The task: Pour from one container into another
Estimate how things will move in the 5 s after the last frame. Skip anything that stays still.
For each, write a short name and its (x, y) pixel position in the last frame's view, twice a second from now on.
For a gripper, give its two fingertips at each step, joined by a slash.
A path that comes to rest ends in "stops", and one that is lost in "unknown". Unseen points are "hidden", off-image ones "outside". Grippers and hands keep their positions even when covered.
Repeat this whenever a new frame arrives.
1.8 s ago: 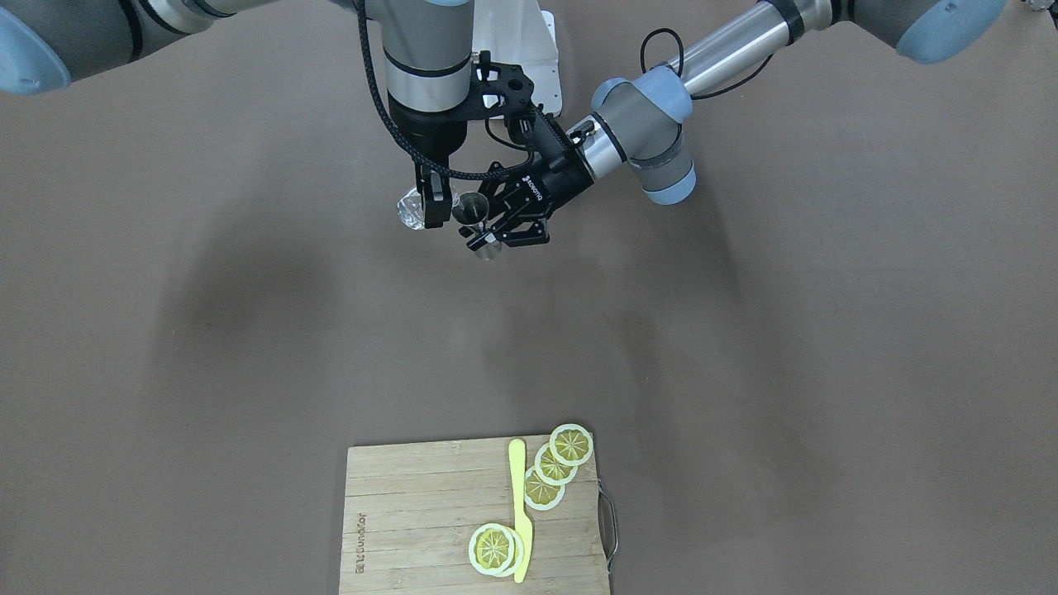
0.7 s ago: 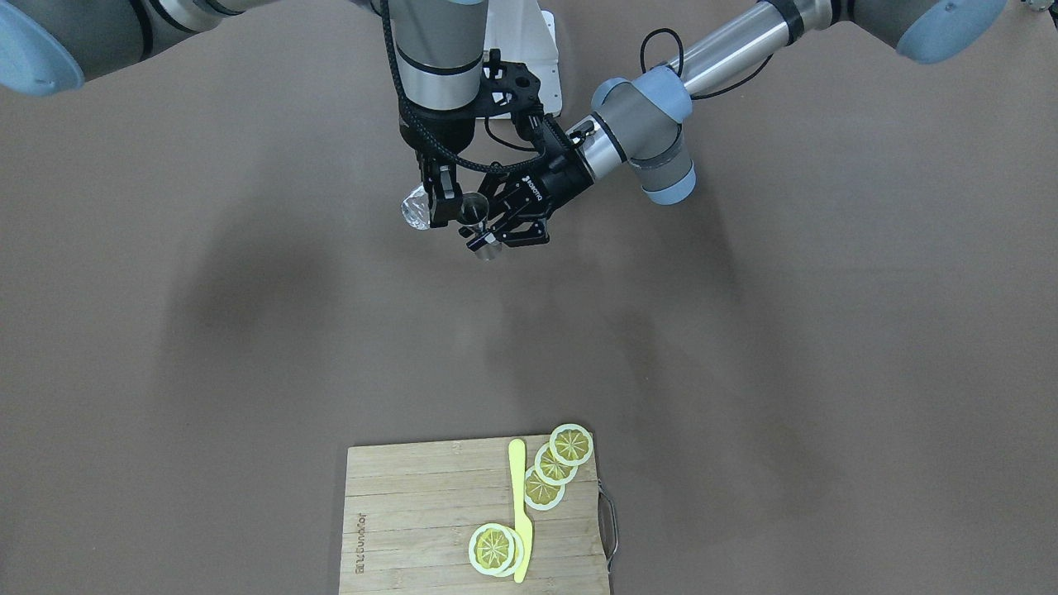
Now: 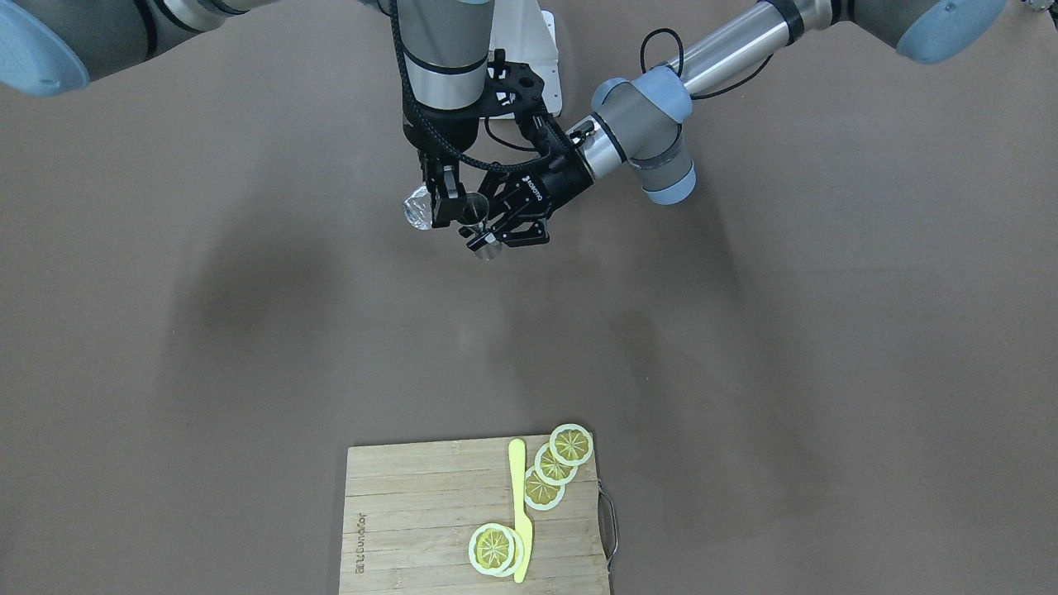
small clear glass cup: (435, 208) (436, 208) (436, 208) (435, 208) (435, 208) (435, 208) (436, 207) (426, 204) (406, 200) (387, 196) (337, 200)
robot's right gripper: (432, 194)/(440, 224) (433, 194)/(441, 224) (432, 195)/(440, 225) (431, 195)/(439, 225) (430, 196)/(438, 226) (431, 196)/(440, 226) (433, 194)/(442, 224) (438, 187)/(446, 218) (437, 183)/(445, 214) (415, 185)/(421, 217) (345, 191)/(345, 225)

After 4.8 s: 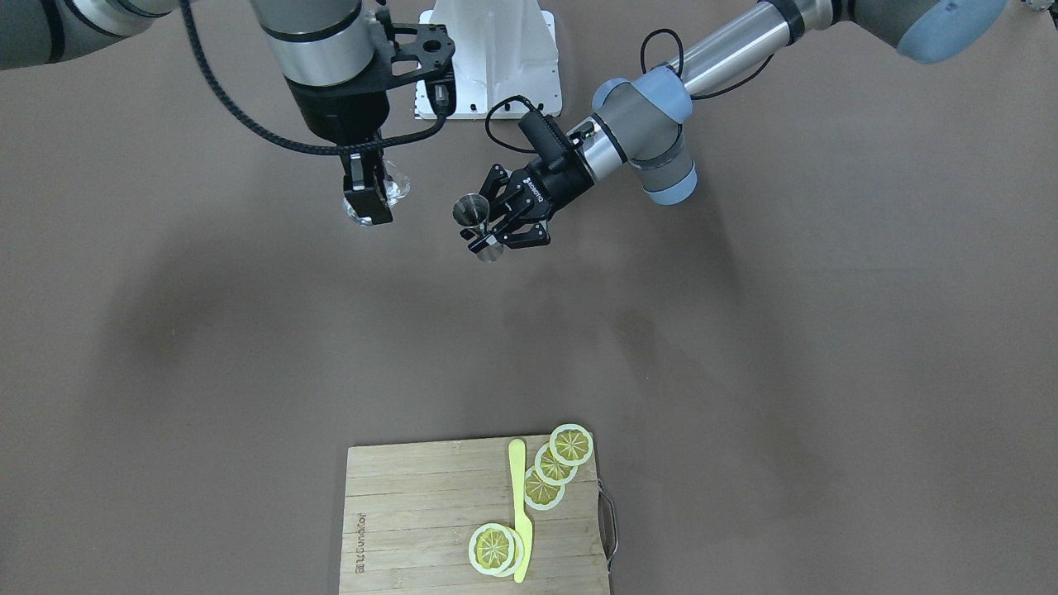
small clear glass cup: (377, 193) (295, 207) (213, 220) (149, 233) (103, 246) (58, 260) (25, 278) (12, 299) (8, 308) (13, 314) (24, 317)
steel double-cone jigger: (479, 226) (484, 227) (489, 228) (503, 235) (528, 250) (554, 265) (571, 275) (578, 277) (588, 281) (619, 295) (663, 314)
robot's left gripper: (469, 250)/(462, 240) (470, 251)/(464, 240) (475, 253)/(468, 243) (489, 263)/(481, 254) (528, 297)/(518, 289) (567, 304)/(556, 296) (572, 306)/(561, 299) (575, 306)/(563, 299) (590, 312)/(578, 305) (619, 323)/(606, 317) (673, 349)/(659, 344)
robot's right gripper: (382, 186)/(385, 219) (308, 199)/(306, 235) (234, 213)/(226, 251) (163, 224)/(150, 264) (106, 245)/(92, 286) (61, 255)/(45, 293) (43, 274)/(25, 310) (38, 289)/(19, 324) (33, 299)/(9, 334) (31, 305)/(0, 339) (59, 311)/(27, 343)

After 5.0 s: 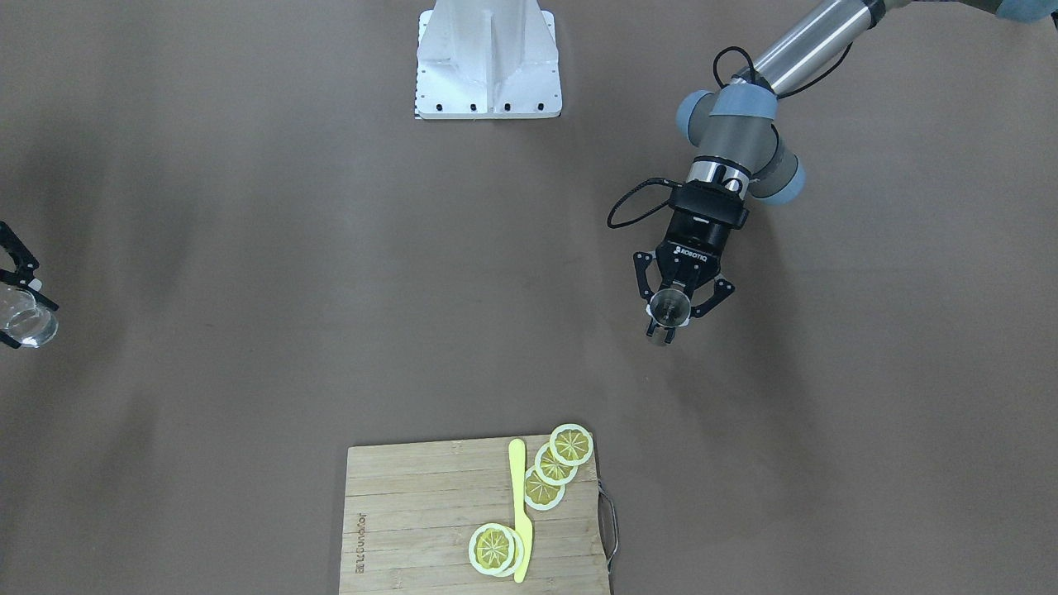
small clear glass cup: (25, 317) (68, 320) (110, 322) (140, 326) (165, 330) (171, 330) (171, 330) (172, 329) (175, 318) (176, 309) (175, 301)
steel double-cone jigger: (666, 316) (697, 313) (728, 311) (759, 295) (789, 275) (798, 266) (801, 260) (803, 255) (816, 258) (823, 262) (825, 266)
robot's left gripper: (677, 350)/(663, 346) (725, 363)/(711, 361) (735, 344)/(721, 344) (756, 332)/(743, 332) (791, 303)/(777, 303) (798, 294)/(784, 295) (804, 291)/(789, 291) (808, 280)/(794, 282) (824, 284)/(811, 285) (829, 287)/(816, 289) (830, 290)/(818, 292)
robot's right gripper: (62, 311)/(29, 343) (94, 313)/(64, 343) (136, 316)/(110, 345) (171, 317)/(148, 345) (189, 323)/(166, 350) (193, 324)/(171, 351) (195, 325)/(173, 352) (195, 323)/(174, 350) (196, 311)/(178, 338) (195, 300)/(179, 327) (193, 293)/(179, 321)

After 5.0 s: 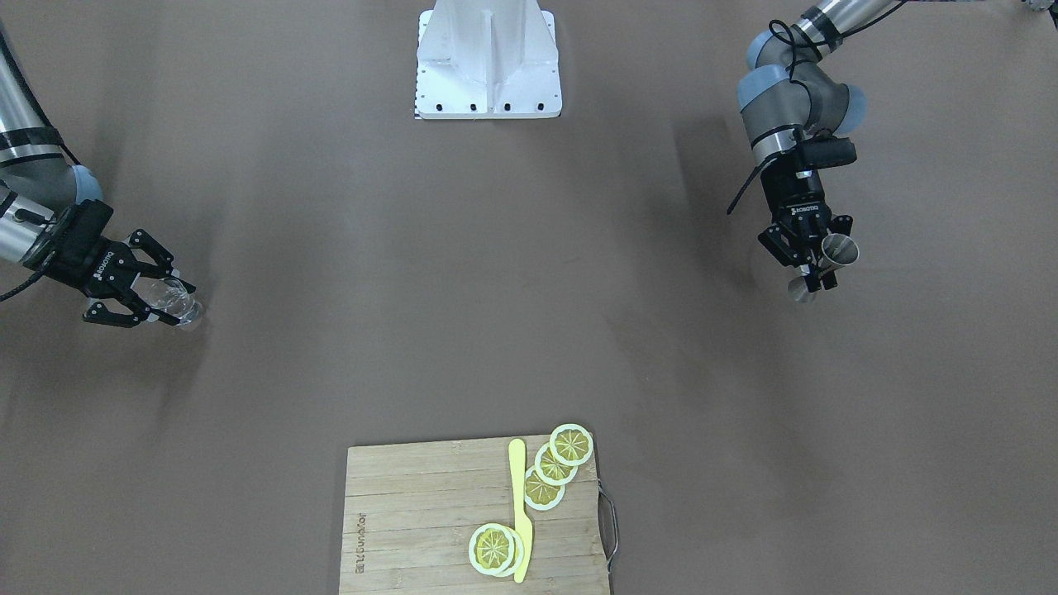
steel double-cone jigger: (825, 266) (822, 271) (820, 275) (814, 279) (806, 282) (797, 284) (793, 284) (788, 284) stops
robot's left gripper: (830, 290)/(818, 293) (835, 292)/(822, 294) (828, 298)/(817, 301) (823, 302)/(811, 305) (811, 306)/(800, 309) (803, 307)/(791, 309) (798, 306)/(787, 309) (798, 306)/(786, 309) (798, 304)/(780, 309) (803, 297)/(768, 305) (802, 282)/(749, 293)
robot's right gripper: (193, 293)/(179, 321) (192, 293)/(179, 320) (192, 291)/(177, 323) (192, 288)/(173, 326) (181, 288)/(157, 333) (149, 291)/(113, 346) (121, 277)/(75, 335) (88, 282)/(28, 336) (21, 314)/outside outside outside

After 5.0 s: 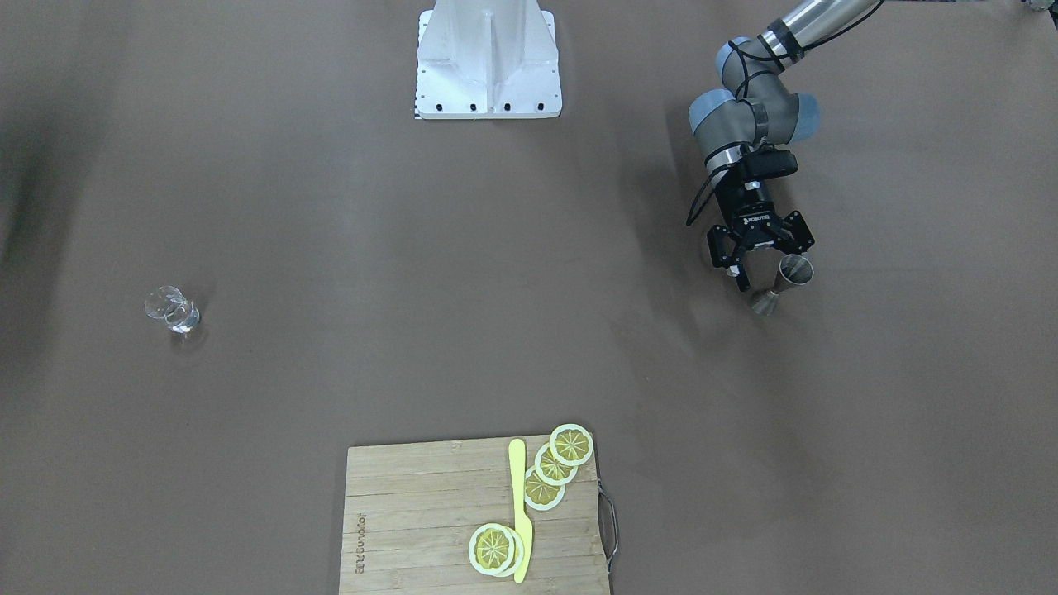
robot's left gripper: (802, 280)/(749, 291) (797, 251)/(743, 258) (806, 219)/(750, 223) (816, 195)/(756, 198) (786, 188)/(720, 183) (786, 209)/(712, 196) (811, 248)/(734, 231) (882, 286)/(808, 262) (963, 279)/(897, 257) (1024, 233)/(964, 224) outside/(1032, 211)

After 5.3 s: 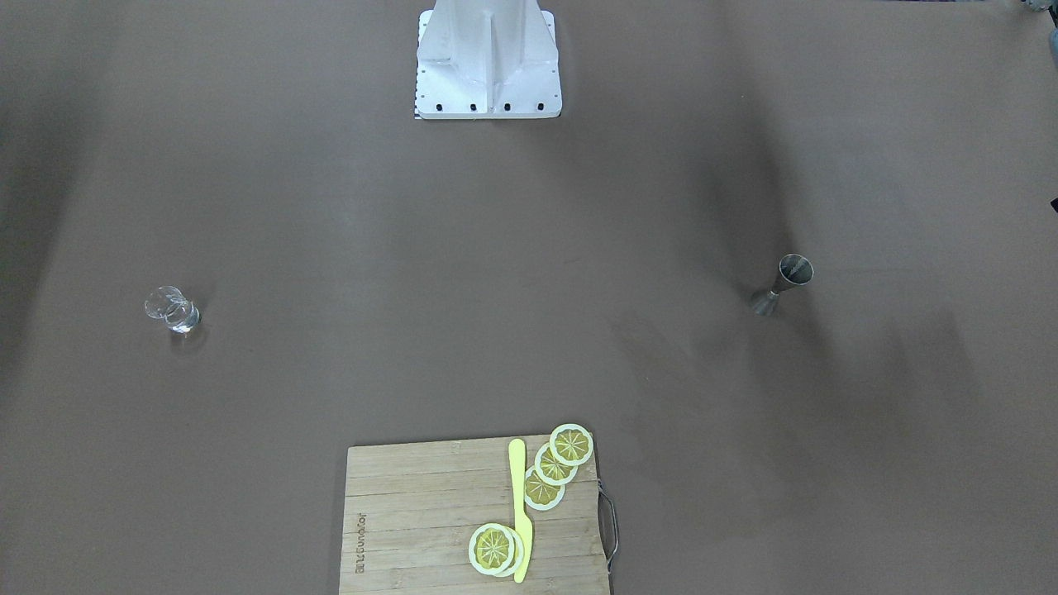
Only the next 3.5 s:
robot's left gripper: outside/(1054, 210) outside outside outside outside outside stops

